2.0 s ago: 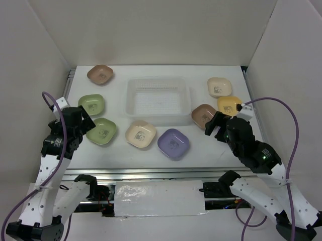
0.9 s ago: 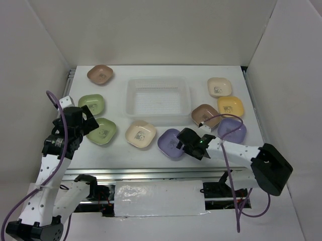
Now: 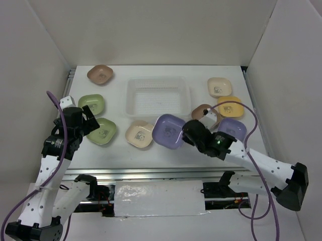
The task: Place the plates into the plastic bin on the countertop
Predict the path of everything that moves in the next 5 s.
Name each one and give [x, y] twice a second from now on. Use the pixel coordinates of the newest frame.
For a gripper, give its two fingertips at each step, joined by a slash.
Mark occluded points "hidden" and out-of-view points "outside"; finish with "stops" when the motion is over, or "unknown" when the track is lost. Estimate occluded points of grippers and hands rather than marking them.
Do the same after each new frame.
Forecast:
purple plate: [169, 131] [159, 87] [159, 96] [163, 99] stops
cream plate: [140, 134] [140, 134] [140, 134] [140, 134] [150, 138] [150, 119] [152, 88] [161, 92] [164, 97] stops
robot's left gripper: [76, 129]/[94, 120] [105, 127]/[120, 123] [118, 139]/[133, 135] [123, 139]/[137, 135] [134, 138]/[134, 138] [134, 124]/[134, 124] [136, 94]/[136, 94] [147, 101]/[149, 99] [139, 98]/[151, 86] [77, 143]/[84, 127] [85, 147]/[92, 133]
robot's right gripper: [185, 133]/[185, 133] [171, 83]/[171, 83] [167, 91]/[170, 91] [161, 92]/[176, 92] [166, 91]/[183, 90] [190, 83]/[208, 86] [200, 89]/[216, 95] [199, 98]/[215, 103] [199, 99]/[214, 103] [193, 105]/[207, 109] [189, 106]/[203, 109]

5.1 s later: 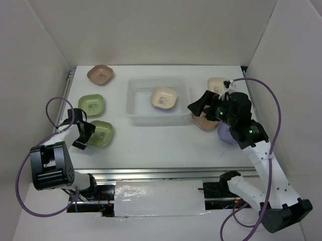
green plate: [99, 133] [106, 120] [127, 83] [163, 87] [164, 97] stops
green plate: [91, 105] [91, 104] [91, 104] [91, 104] [91, 104] [91, 104] [91, 104] [93, 101] [112, 67] [157, 73] [159, 90]
robot's left gripper: [86, 146]/[93, 132] [93, 138]/[93, 138] [110, 92]/[110, 92] [149, 95]/[149, 95] [149, 108]/[158, 96] [121, 87]/[130, 72] [77, 114]/[82, 99] [87, 116]/[87, 114] [96, 86]/[96, 86] [149, 80]/[149, 80] [144, 75]/[153, 77]
robot's right gripper: [189, 106]/[203, 109] [189, 105]/[203, 109] [200, 99]/[215, 105] [207, 99]/[221, 106] [204, 105]/[216, 112] [201, 105]/[213, 111] [194, 108]/[206, 113] [192, 108]/[204, 113] [191, 108]/[203, 113] [193, 107]/[205, 112] [194, 109]/[207, 113]

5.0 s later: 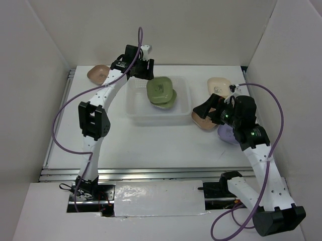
green plate: [159, 90] [163, 97] stops
brown plate: [100, 74] [100, 74] [100, 74] [101, 74] [103, 72] [116, 68] [155, 71] [161, 91] [163, 96] stops
robot's left gripper: [144, 75]/[153, 77] [125, 63]/[140, 60] [87, 80]/[97, 70] [89, 85]/[95, 73] [97, 82]/[97, 82] [107, 62]/[107, 62] [145, 75]/[145, 75] [149, 88]/[161, 90] [140, 83]/[157, 84] [120, 118]/[138, 120] [111, 128]/[129, 130]
robot's right gripper: [194, 109]/[207, 113] [194, 109]/[207, 113] [192, 111]/[205, 115] [193, 112]/[206, 116] [193, 112]/[206, 116] [194, 113]/[208, 117] [199, 115]/[213, 119] [201, 118]/[215, 123] [207, 121]/[220, 131] [206, 123]/[216, 135] [205, 125]/[209, 131]

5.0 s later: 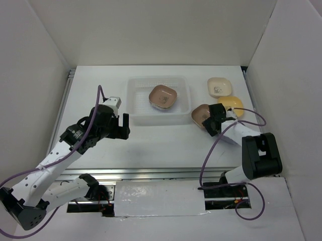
brown plate: [206, 116] [200, 111] [201, 104] [184, 94] [161, 90] [162, 96] stops
purple plate: [232, 131] [232, 131] [232, 131] [232, 131] hidden [232, 131] [232, 131] [232, 131] [231, 131] [221, 132] [203, 97]
robot's left gripper: [111, 128]/[129, 130] [111, 128]/[129, 131] [109, 128]/[127, 130] [103, 127]/[121, 127] stops
robot's right gripper: [205, 125]/[209, 131] [207, 124]/[207, 124] [217, 113]/[217, 113] [187, 102]/[188, 102] [168, 97]/[170, 103] [177, 81]/[183, 98] [238, 129]/[242, 147] [236, 137]/[241, 153] [232, 143]/[233, 149] [228, 143]/[228, 143] [212, 101]/[212, 101]

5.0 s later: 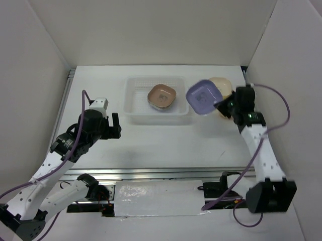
purple plate: [204, 97] [176, 95] [162, 95] stops
yellow plate: [230, 107] [230, 107] [230, 107] [230, 107] [230, 107] [226, 113] [191, 97] [159, 91] [162, 94] stops
robot's right gripper: [215, 106]/[215, 106] [180, 93]/[180, 93] [176, 88]/[189, 98] [222, 111]/[230, 125] [227, 114]/[232, 126] [228, 125]/[228, 125] [191, 95]/[191, 95] [166, 93]/[168, 94] [187, 86]/[197, 99] [215, 96]/[220, 110] [218, 94]/[221, 107]

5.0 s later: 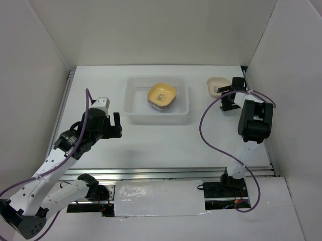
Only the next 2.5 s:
cream plate: [219, 87] [219, 89] [203, 74] [178, 82] [164, 91] [162, 94]
robot's left gripper: [103, 128]/[121, 128] [103, 128]/[121, 128] [103, 128]/[121, 128] [101, 127]/[119, 127] [100, 127]/[118, 126] [92, 124]/[112, 122]
robot's right gripper: [218, 94]/[221, 107] [221, 101]/[221, 101] [211, 86]/[211, 86] [185, 88]/[185, 88] [169, 90]/[181, 100] [189, 86]/[205, 95]

